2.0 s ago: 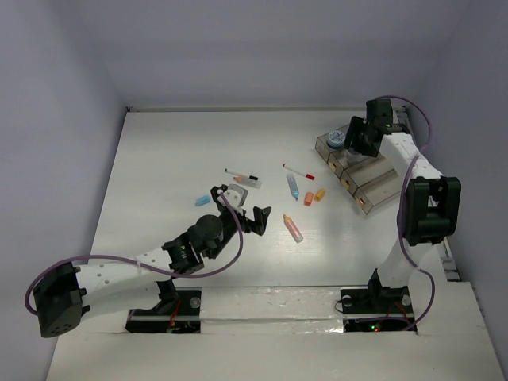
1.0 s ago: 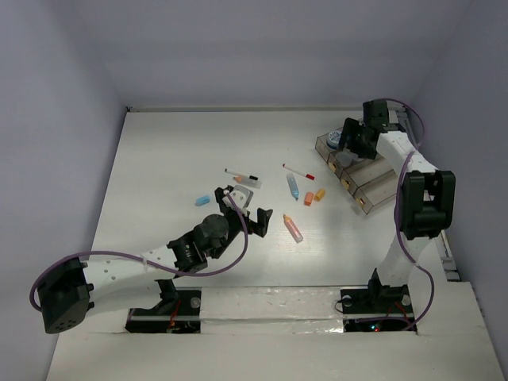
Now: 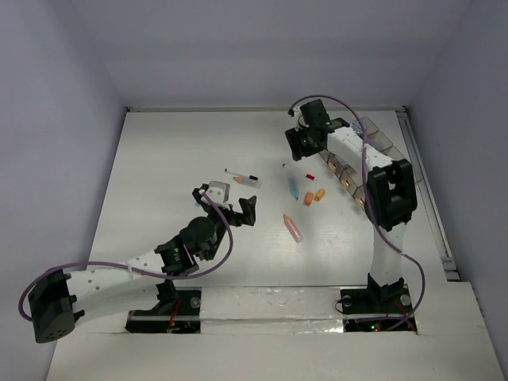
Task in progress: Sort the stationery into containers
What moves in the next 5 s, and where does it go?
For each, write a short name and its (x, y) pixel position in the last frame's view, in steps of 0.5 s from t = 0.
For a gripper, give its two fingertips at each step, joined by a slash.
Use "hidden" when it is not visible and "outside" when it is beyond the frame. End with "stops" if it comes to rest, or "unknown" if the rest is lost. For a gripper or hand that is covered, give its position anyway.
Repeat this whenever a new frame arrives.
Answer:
white marker with red cap: (298, 171) (298, 171) (298, 170) (310, 154) (330, 132) (381, 163) (371, 173) (370, 174) hidden (370, 174) (370, 174)
robot's left gripper: (224, 188)/(255, 195) (226, 189)/(256, 196) (227, 189)/(257, 197) (227, 190)/(258, 198) (226, 190)/(256, 198) (225, 189)/(255, 197) (225, 189)/(255, 197) (223, 189)/(253, 195) (185, 185)/(211, 178) stops
robot's right gripper: (292, 159)/(305, 154) (299, 169)/(310, 163) (299, 173)/(301, 171) (300, 164)/(300, 164) (334, 132)/(334, 132) (381, 163)/(381, 163) (378, 158)/(384, 167) (343, 138)/(354, 143) (250, 155)/(261, 149) (230, 178)/(240, 168) (232, 176)/(240, 168)

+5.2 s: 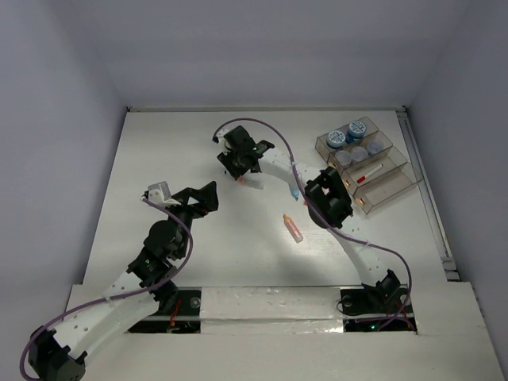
white marker with black cap: (240, 171) (249, 164) (280, 148) (341, 145) (373, 162) (367, 169) stops
robot's left gripper: (189, 187)/(214, 181) (189, 187)/(214, 182) (190, 188)/(216, 182) (191, 188)/(216, 182) (193, 188)/(218, 184) (193, 189)/(219, 184) (195, 189)/(221, 185) (194, 189)/(219, 184) (190, 188)/(215, 182) (195, 189)/(217, 184) (217, 194)/(229, 193)
robot's right gripper: (233, 173)/(240, 167) (247, 162)/(248, 161) (279, 145)/(279, 145) (367, 136)/(367, 136) (385, 153)/(386, 153) (377, 153)/(385, 164) (321, 139)/(342, 144) (255, 176)/(269, 165) (242, 186)/(254, 172) (245, 181)/(248, 178) (251, 172)/(257, 170)

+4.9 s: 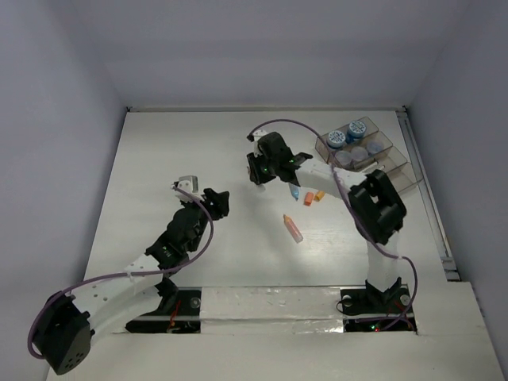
grey highlighter with orange tip: (256, 178) (254, 182) (249, 184) (245, 188) stops
orange cap: (309, 198) hidden hidden hidden hidden (309, 198) (309, 198) (309, 198) (309, 198) (309, 198) (306, 184)
robot's left gripper: (213, 192)/(226, 191) (236, 195)/(247, 198) (245, 196)/(254, 200) (246, 197)/(252, 199) (246, 196)/(249, 197) (243, 193)/(246, 194) (244, 195)/(247, 196) (244, 194)/(247, 195) (244, 194)/(246, 195) (244, 195)/(247, 195) (247, 197)/(249, 198)
robot's right gripper: (250, 179)/(255, 177) (246, 179)/(252, 178) (245, 182)/(251, 181) (241, 186)/(247, 185) (241, 188)/(246, 186) (264, 181)/(278, 180) (308, 198)/(316, 200) (303, 195)/(315, 197) (304, 194)/(313, 195) (306, 193)/(312, 194) (307, 173)/(314, 174)

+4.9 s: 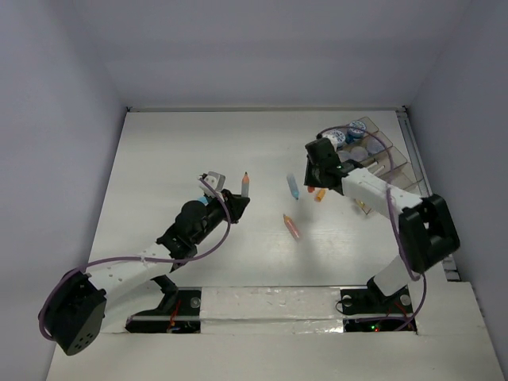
grey highlighter with orange tip: (245, 187) (252, 191) (256, 193) (256, 193) (254, 194) (252, 197) (252, 203) (248, 219) (249, 222) (284, 187) (384, 180)
orange cap: (311, 186) (278, 170) (258, 168) (257, 177) (255, 183) (253, 187) (253, 193) (250, 210) (252, 213) (287, 175) hidden
robot's left gripper: (245, 196)/(248, 197) (254, 202)/(257, 203) (255, 202)/(258, 203) (255, 201)/(257, 202) (253, 202)/(256, 203) (252, 203)/(254, 204) (251, 210)/(254, 211) (245, 226)/(248, 228) (241, 236)/(244, 237) (240, 193)/(256, 201) (240, 192)/(258, 201)
robot's right gripper: (308, 179)/(314, 180) (273, 153)/(279, 153) (255, 156)/(261, 157) (253, 165)/(259, 166) (251, 172)/(256, 173) (248, 176)/(254, 176) (249, 185)/(254, 185) (244, 205)/(249, 205) (241, 214)/(247, 214) (287, 165)/(292, 167) (412, 152)/(416, 157)

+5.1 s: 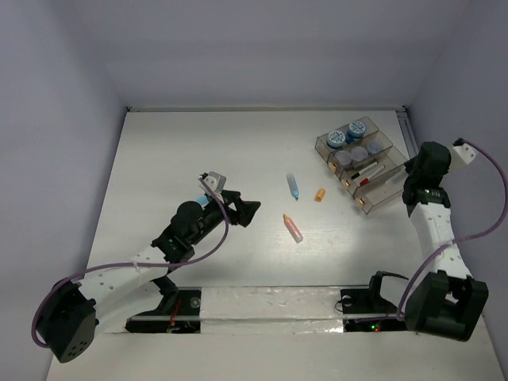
grey highlighter with orange tip: (397, 179) (388, 186) (384, 196) stops
orange cap: hidden (396, 180) (392, 192) stops
pink highlighter with yellow tip: (293, 229) (293, 229) (293, 229) (293, 229) (293, 229) (292, 226) (286, 209) (270, 192) (258, 192) (255, 196) (255, 196)
robot's left gripper: (241, 192)/(259, 201) (242, 193)/(260, 203) (243, 194)/(261, 203) (235, 188)/(253, 195) (230, 187)/(249, 193) (230, 188)/(250, 193) (242, 195)/(260, 202) (252, 200)/(266, 208) (254, 200)/(264, 205) (256, 201)/(258, 201) (256, 200)/(259, 201)
robot's right gripper: (418, 158)/(422, 163) (403, 171)/(407, 176) (389, 161)/(403, 179) (309, 194)/(329, 196) (284, 227)/(300, 223) (285, 224)/(299, 220) (285, 212)/(291, 211) (268, 176)/(273, 176) (252, 184)/(258, 184) (250, 190)/(255, 190) (269, 177)/(288, 178)

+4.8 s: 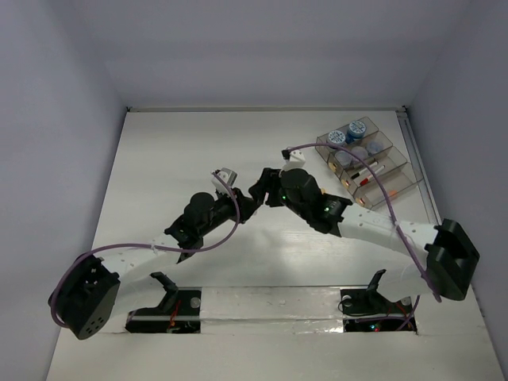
yellow cap: (320, 194) (320, 194) (320, 194) (320, 194) (317, 194) (318, 195) (288, 183) (266, 188) hidden hidden hidden
robot's right gripper: (249, 188)/(265, 187) (312, 178)/(328, 184) (325, 191)/(333, 194) (318, 189)/(325, 192) (313, 186)/(322, 191) (317, 192)/(321, 194) (288, 175)/(293, 176) (267, 172)/(273, 173) (269, 173)/(275, 174) (265, 171)/(271, 172) (261, 175)/(267, 176)

